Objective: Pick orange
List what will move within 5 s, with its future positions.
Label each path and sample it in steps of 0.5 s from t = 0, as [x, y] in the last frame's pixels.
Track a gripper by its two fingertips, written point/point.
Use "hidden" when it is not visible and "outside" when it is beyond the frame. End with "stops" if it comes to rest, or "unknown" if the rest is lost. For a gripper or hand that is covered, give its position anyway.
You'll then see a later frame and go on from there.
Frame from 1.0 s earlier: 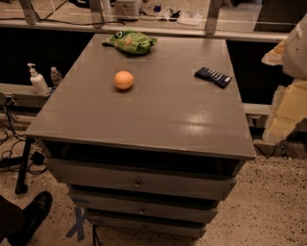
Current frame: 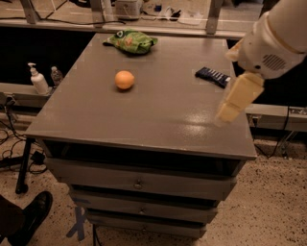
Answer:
robot gripper: [220, 123]/[227, 56] [189, 118]/[205, 63] [171, 113]/[194, 63] [168, 111]/[193, 63] [158, 106]/[188, 63] [146, 100]/[174, 62] [133, 97]/[158, 60] [120, 95]/[144, 60] [111, 91]/[131, 64] [112, 87]/[127, 67] [113, 83]/[123, 70]

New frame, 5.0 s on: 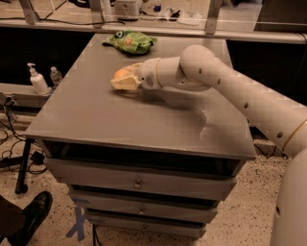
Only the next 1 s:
orange: [123, 78] [129, 65] [140, 49]
robot gripper: [113, 83]/[123, 70] [118, 70]/[128, 57] [129, 54]/[140, 41]

